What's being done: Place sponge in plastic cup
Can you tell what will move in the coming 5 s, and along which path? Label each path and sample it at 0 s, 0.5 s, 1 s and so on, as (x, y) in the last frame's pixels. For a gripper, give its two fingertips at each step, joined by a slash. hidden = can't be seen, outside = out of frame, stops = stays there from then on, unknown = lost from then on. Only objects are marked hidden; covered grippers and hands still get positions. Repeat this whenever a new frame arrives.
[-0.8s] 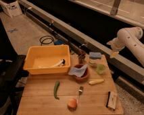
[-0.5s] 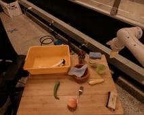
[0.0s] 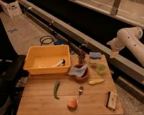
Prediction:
robot's right gripper: (110, 59)/(107, 46) (110, 58)/(107, 46) (110, 58)/(107, 46) (110, 59)/(107, 46) (106, 56)/(102, 43) (103, 58)/(98, 47) (101, 59)/(96, 48) (99, 62)/(94, 51) (98, 62)/(94, 52) (97, 60)/(95, 55) (97, 56)/(97, 56)

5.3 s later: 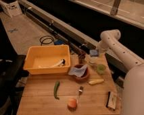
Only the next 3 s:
blue sponge: (95, 53) (98, 55) (101, 59) (102, 63) (102, 64) (101, 65) (101, 65)
robot's right gripper: (97, 55)/(97, 54) (101, 56)/(101, 55) (104, 61)/(104, 60) (104, 65)/(104, 64) (105, 69)/(104, 64) (105, 71)/(103, 64) (106, 73)/(102, 63)

